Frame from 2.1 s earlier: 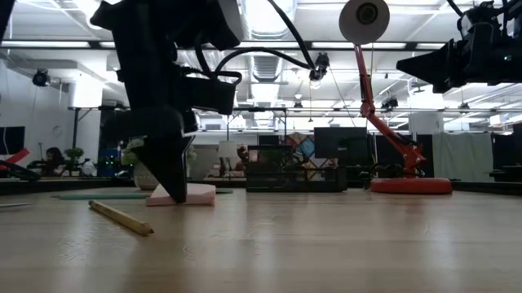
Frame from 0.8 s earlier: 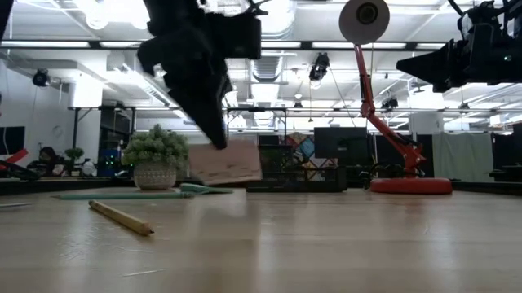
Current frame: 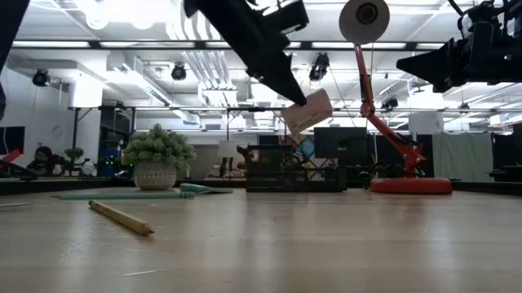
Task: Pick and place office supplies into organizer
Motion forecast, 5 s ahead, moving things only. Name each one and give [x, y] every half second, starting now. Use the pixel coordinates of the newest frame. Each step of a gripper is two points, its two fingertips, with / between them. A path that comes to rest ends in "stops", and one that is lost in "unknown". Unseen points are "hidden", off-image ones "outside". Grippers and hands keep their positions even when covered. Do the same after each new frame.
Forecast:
pink sticky note pad: [308, 112] [320, 121] [320, 142] [318, 152] [317, 162] [318, 165] [320, 167] [320, 168] [320, 168] [320, 171] [320, 178]
robot's left gripper: [306, 103]/[306, 103] [319, 115]/[319, 115] [320, 137]/[320, 137] [317, 149]/[317, 149] [316, 156]/[316, 156] [317, 162]/[317, 162] [319, 162]/[319, 162] [322, 164]/[322, 164] [320, 164]/[320, 164] stops
robot's right gripper: [396, 66]/[396, 66] [396, 66]/[396, 66] [396, 66]/[396, 66] [397, 56]/[397, 56] stops

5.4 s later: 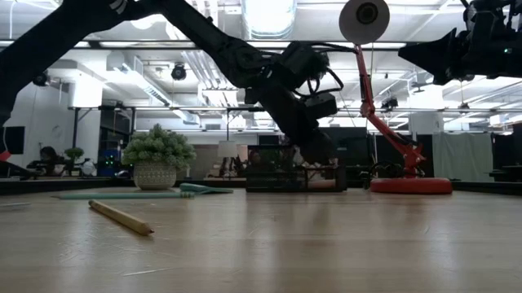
teal sticky note pad: [205, 189] [205, 189] [205, 189] [205, 189] [205, 189] [205, 189] [205, 189] [205, 189] [207, 189] [212, 189] [216, 190]
robot's left gripper: [322, 153]/[328, 161] [338, 150]/[344, 159] [325, 157]/[325, 167] [293, 161]/[288, 173] [249, 122]/[246, 129] [188, 147]/[180, 157] [198, 167]/[187, 177] [202, 175]/[192, 185] [207, 183]/[196, 192] [206, 189]/[199, 194] [207, 192]/[207, 192]

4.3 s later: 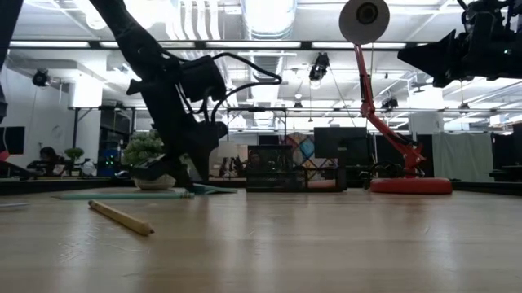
teal sticky note pad: [210, 189] [215, 190] [217, 190] [218, 189] [218, 189] [218, 189] [218, 189] [218, 189] [220, 189] [225, 186] [216, 181]
robot's left gripper: [208, 185]/[197, 194] [207, 192]/[206, 192] [210, 189]/[210, 189] [215, 181]/[215, 181] [217, 175]/[217, 175] [222, 169]/[208, 182] [218, 172]/[204, 183] [218, 188]/[203, 199] [205, 214]/[200, 216] [206, 214]/[206, 214] [209, 175]/[209, 175]

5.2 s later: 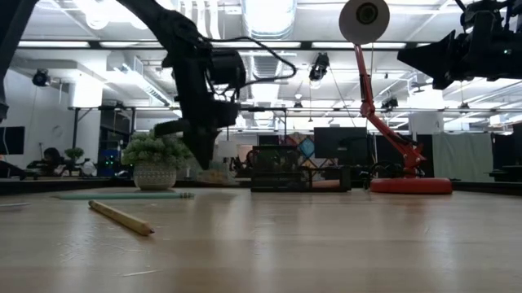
teal sticky note pad: [214, 173] [215, 168] [217, 165] [236, 153] [256, 143] [280, 135] [302, 128] [314, 128] [317, 129] [320, 135] [323, 138]
robot's left gripper: [210, 167]/[210, 167] [214, 159]/[214, 159] [216, 154]/[216, 155] [236, 145]/[236, 145] [248, 138]/[248, 138] [275, 121]/[275, 121] [299, 121]/[299, 121] [309, 127]/[309, 127] [312, 125]/[312, 125] [316, 130]/[316, 130] [320, 132]/[320, 132]

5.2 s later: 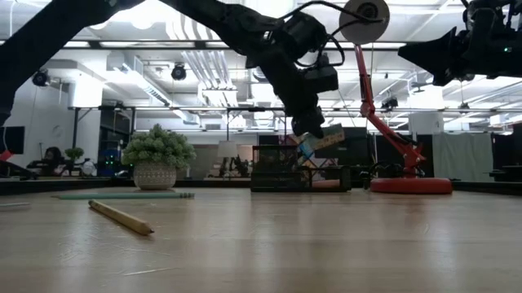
teal sticky note pad: [324, 138] [324, 151] [321, 161] [323, 159] [323, 160] [325, 179] stops
robot's left gripper: [321, 133]/[321, 133] [321, 147]/[321, 147] [319, 158]/[319, 158] [322, 155]/[322, 155] [319, 155]/[319, 155] [318, 153]/[320, 157] [322, 149]/[324, 154] [338, 129]/[340, 134] [320, 140]/[321, 145] [273, 152]/[273, 155] [248, 158]/[247, 161]

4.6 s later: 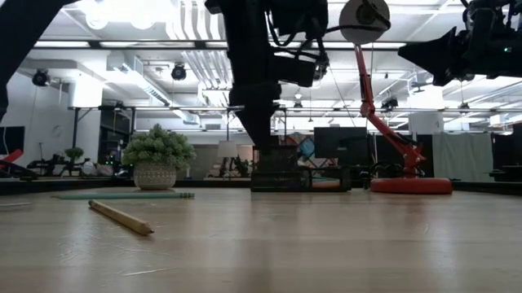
robot's left gripper: [266, 153]/[266, 156] [242, 156]/[240, 159] [207, 135]/[207, 136] [159, 162]/[158, 163] [150, 178]/[145, 179] [150, 186]/[147, 187] [154, 185]/[151, 187] [151, 199]/[147, 202] [147, 211]/[144, 214] [146, 213]/[145, 214] [137, 225]/[137, 225]

